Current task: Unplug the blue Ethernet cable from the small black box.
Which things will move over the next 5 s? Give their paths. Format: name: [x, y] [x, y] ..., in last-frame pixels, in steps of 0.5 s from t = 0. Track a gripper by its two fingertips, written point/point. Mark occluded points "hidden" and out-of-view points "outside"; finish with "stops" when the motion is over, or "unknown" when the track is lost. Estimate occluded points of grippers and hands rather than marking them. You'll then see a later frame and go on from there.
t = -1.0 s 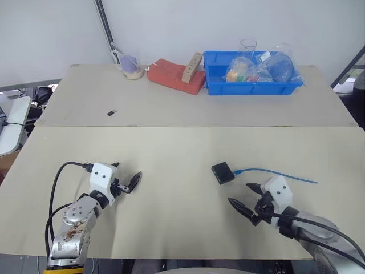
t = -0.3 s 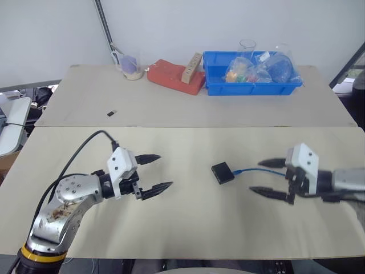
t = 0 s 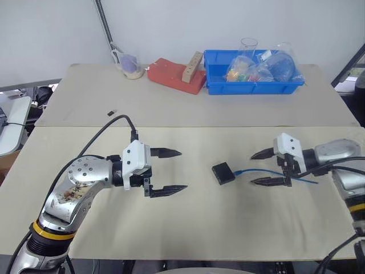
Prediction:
small black box: [223, 173] [223, 173] [221, 166] [182, 127] [175, 122] [176, 120] [185, 136] [186, 138] stops
blue Ethernet cable: [275, 173] [275, 173] [273, 170] [233, 128] [227, 124] [227, 125] [228, 146] [229, 147] [230, 146] [231, 148] [234, 150]
left gripper: [182, 154]/[188, 186] [183, 159]/[189, 192] [175, 151]/[184, 180] [163, 124]/[175, 136] [169, 120]/[181, 131] [173, 122]/[179, 128] [182, 135]/[185, 144] [182, 136]/[186, 146] [184, 134]/[187, 143] [184, 135]/[187, 146] [185, 136]/[188, 147]
right gripper: [250, 158]/[250, 182] [240, 161]/[242, 175] [241, 163]/[241, 166] [206, 120]/[206, 124] [200, 115]/[200, 119] [201, 114]/[200, 120] [206, 120]/[206, 147] [200, 130]/[200, 147] [198, 134]/[198, 147] [199, 135]/[199, 147] [201, 140]/[201, 147]

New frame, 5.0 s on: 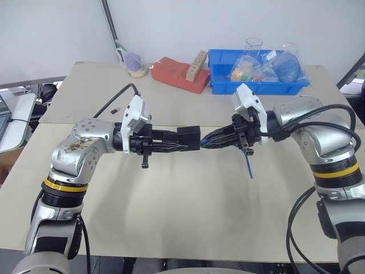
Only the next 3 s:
small black box: [189, 138] [180, 146] [174, 151] [158, 141] [131, 135] [135, 139] [135, 139]
blue Ethernet cable: [234, 150] [251, 165] [261, 177] stops
left gripper: [185, 136]/[188, 147] [177, 145]/[180, 154] [171, 150]/[174, 159] [155, 142]/[160, 147] [127, 136]/[137, 140] [125, 140]/[146, 148] [118, 159]/[136, 176]
right gripper: [201, 140]/[201, 147] [212, 155]/[212, 160] [218, 163]/[218, 171] [217, 146]/[211, 169] [205, 126]/[190, 150] [208, 127]/[193, 148] [238, 148]/[224, 167]

